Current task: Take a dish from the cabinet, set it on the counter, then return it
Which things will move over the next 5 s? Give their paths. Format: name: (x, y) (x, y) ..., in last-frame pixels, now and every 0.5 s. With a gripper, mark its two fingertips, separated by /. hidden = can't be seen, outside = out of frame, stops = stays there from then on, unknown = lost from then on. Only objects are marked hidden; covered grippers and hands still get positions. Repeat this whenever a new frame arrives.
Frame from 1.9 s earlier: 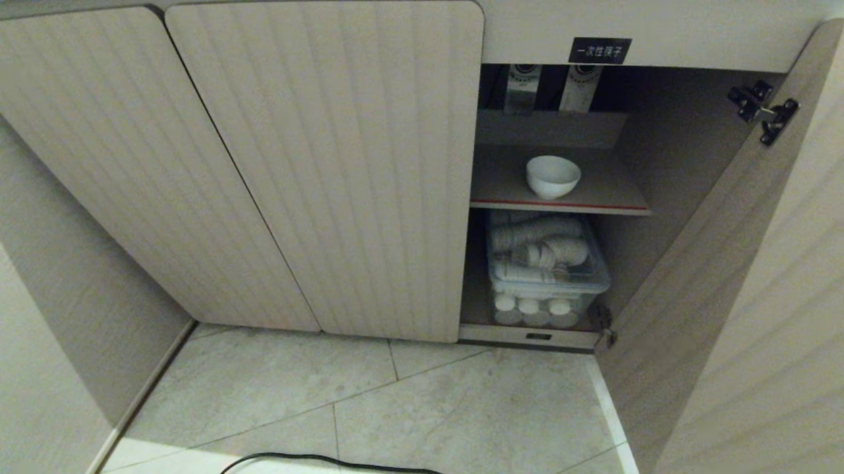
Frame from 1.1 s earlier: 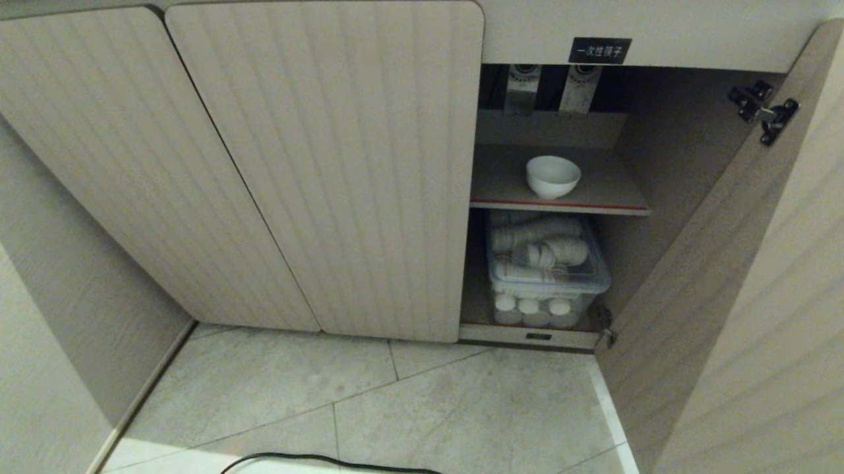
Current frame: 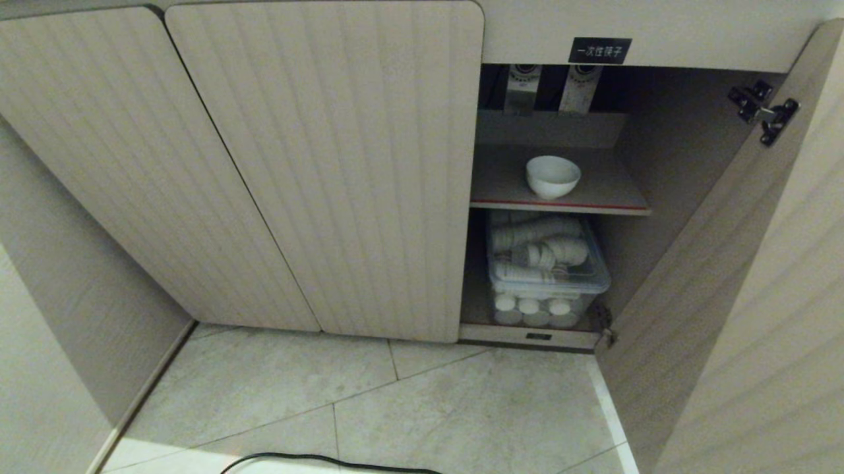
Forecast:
white bowl: (553, 176) (553, 176) (554, 176) (556, 176) (592, 176) (595, 176) (603, 191) (615, 208) (621, 216) stops

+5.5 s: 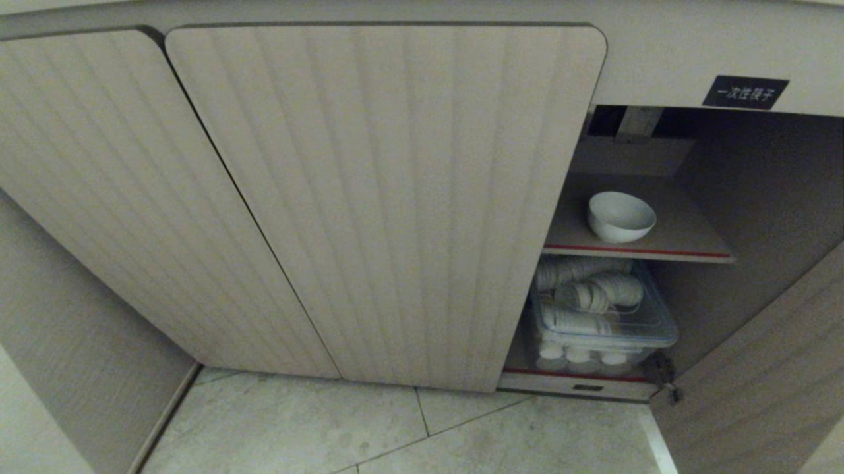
robot's right gripper: outside outside (842, 439)/outside (804, 401)/(807, 400) (778, 377)/(780, 376) (753, 335)/(755, 334) (736, 299)/(738, 299) (717, 264)/(719, 264) (685, 246)/(687, 246) (681, 228)/(683, 228) (674, 224)/(676, 224)

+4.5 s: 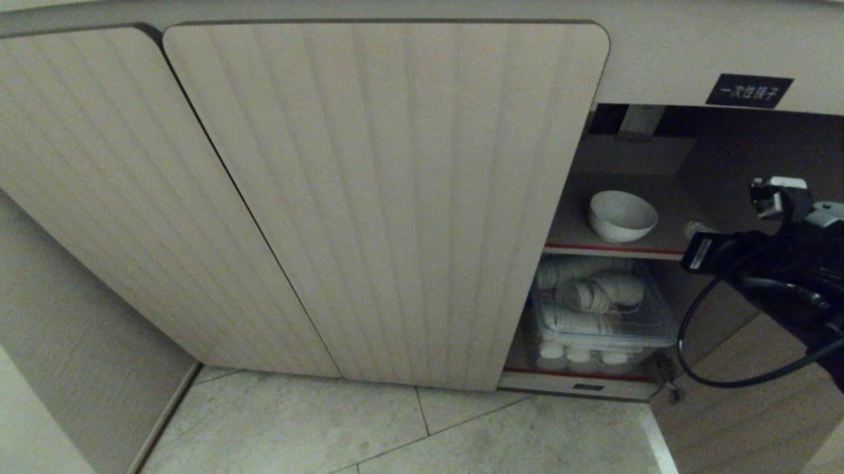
robot's right gripper: (681, 227)/(683, 228) (674, 223)/(676, 223) (669, 203)/(672, 203) (667, 196)/(669, 197) (659, 197)/(673, 198) (640, 198)/(683, 202) (630, 192)/(684, 197) (630, 195)/(687, 201) (630, 198)/(687, 204) (625, 199)/(682, 204) (619, 194)/(674, 201)

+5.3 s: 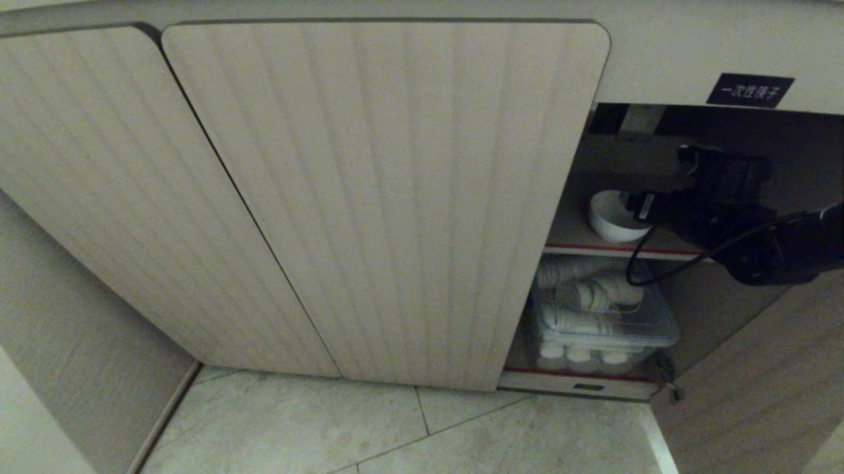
robot's right gripper: (618, 192)/(672, 200) (617, 191)/(671, 201) (619, 195)/(672, 205) (619, 200)/(672, 210) (617, 198)/(670, 209) (615, 202)/(667, 213) (614, 206)/(665, 217) stops

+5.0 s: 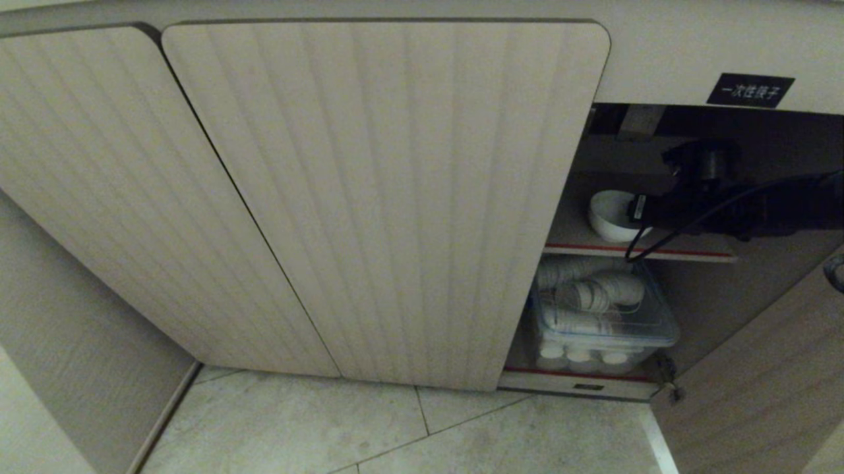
white bowl: (621, 216) (619, 204) (622, 201) (624, 203) (627, 207) (630, 209) (636, 209) (644, 213) (654, 221) (666, 229) (678, 236)
robot's right gripper: (617, 208)/(659, 217) (637, 208)/(642, 209) (638, 208)/(642, 209) (640, 210)/(644, 211) (646, 211)/(650, 212) (650, 214)/(654, 216) (656, 218)/(660, 220) (662, 222)/(666, 224) (673, 232)/(677, 234) (685, 239)/(690, 241) (698, 247)/(703, 250)

